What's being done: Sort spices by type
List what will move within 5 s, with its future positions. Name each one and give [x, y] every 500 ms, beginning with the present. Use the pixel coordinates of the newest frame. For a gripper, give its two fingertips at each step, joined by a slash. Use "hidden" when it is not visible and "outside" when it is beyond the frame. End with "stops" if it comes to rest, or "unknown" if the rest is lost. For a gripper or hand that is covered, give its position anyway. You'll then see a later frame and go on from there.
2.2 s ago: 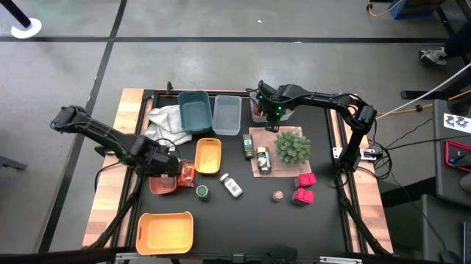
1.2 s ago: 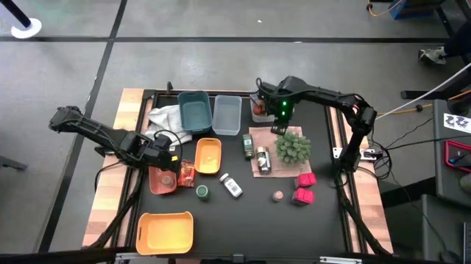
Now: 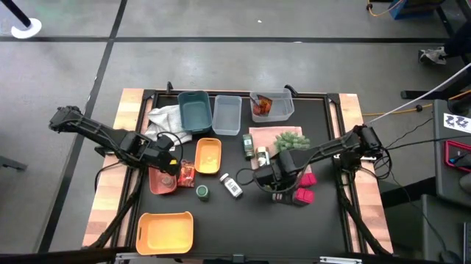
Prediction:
robot's left gripper: [171, 157]/[179, 164] [171, 156]/[179, 163] [171, 156]/[179, 163] [171, 156]/[179, 163] [171, 155]/[179, 162] [171, 155]/[179, 162] [171, 155]/[179, 162] [171, 155]/[179, 162] [171, 155]/[179, 162] [183, 152]/[189, 161] [209, 145]/[213, 156]
robot's right gripper: [285, 191]/[287, 180] [284, 206]/[282, 192] [281, 203]/[278, 189] [277, 204]/[275, 192] [277, 203]/[275, 193] [280, 206]/[277, 192] [279, 206]/[277, 194] [277, 205]/[275, 196] [270, 200]/[267, 190] [254, 180]/[251, 171] [238, 167]/[237, 157]

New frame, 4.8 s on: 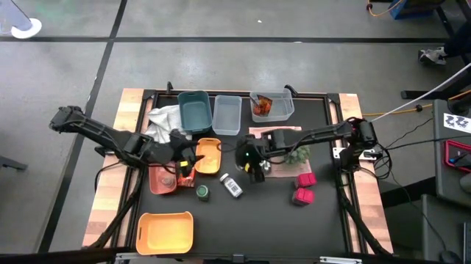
small pink spice jar: hidden hidden [232, 160] [228, 159] [224, 158] stops
robot's left gripper: [200, 144]/[204, 156] [216, 148]/[220, 160] [223, 153]/[226, 166] stops
robot's right gripper: [242, 170]/[241, 160] [234, 167]/[232, 156] [230, 166]/[229, 156] [225, 165]/[224, 154] [225, 165]/[224, 155] [225, 165]/[224, 155] [225, 166]/[224, 151] [227, 164]/[226, 149] [237, 152]/[237, 137] [233, 155]/[233, 140] [228, 153]/[229, 139]

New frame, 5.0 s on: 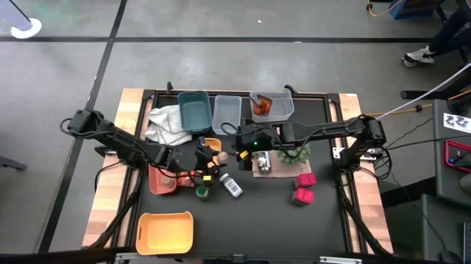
small pink spice jar: [222, 158] [216, 155] [188, 152] [170, 161] [167, 163] [167, 166] [168, 169] stops
robot's left gripper: [225, 154]/[227, 163] [219, 151]/[221, 160] [189, 152]/[192, 159] [173, 160]/[179, 166] [167, 165]/[173, 169] [165, 164]/[173, 168] [164, 163]/[172, 165] [165, 163]/[173, 167] [166, 165]/[175, 169] stops
robot's right gripper: [228, 153]/[229, 139] [233, 148]/[234, 133] stops

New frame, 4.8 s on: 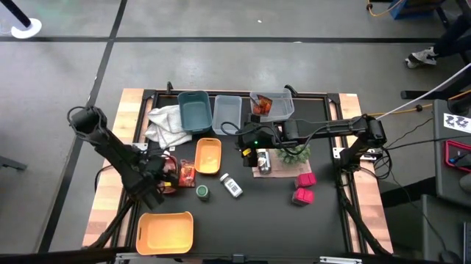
robot's left gripper: [166, 166]/[175, 170] [167, 166]/[175, 171] [176, 171]/[181, 179] [183, 176]/[185, 186] [186, 169]/[189, 179] [188, 168]/[191, 178] [193, 179]/[193, 191] [197, 185]/[195, 196] [198, 186]/[196, 197] [197, 186]/[196, 197] [198, 182]/[198, 193]
robot's right gripper: [235, 148]/[237, 133] [236, 148]/[238, 134] [237, 150]/[238, 135] [238, 152]/[238, 137] [238, 153]/[238, 138] [238, 153]/[238, 138] [238, 153]/[238, 138] [238, 162]/[237, 148] [238, 167]/[237, 152] stops

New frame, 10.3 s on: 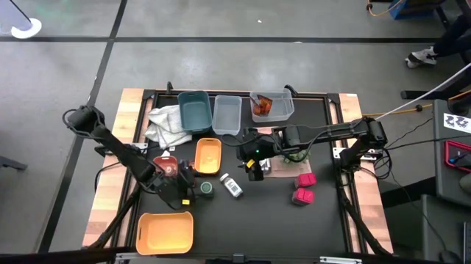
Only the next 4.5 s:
green-lidded spice jar: [207, 189] [206, 188] [206, 187] [204, 178] [198, 142] [194, 116] [197, 108] [198, 104] stops
robot's left gripper: [205, 177]/[206, 194] [210, 179]/[211, 196] [210, 182]/[211, 191] [209, 180]/[210, 189] [202, 141]/[205, 149] [190, 101]/[196, 106] [194, 97]/[201, 101] [195, 99]/[202, 103] stops

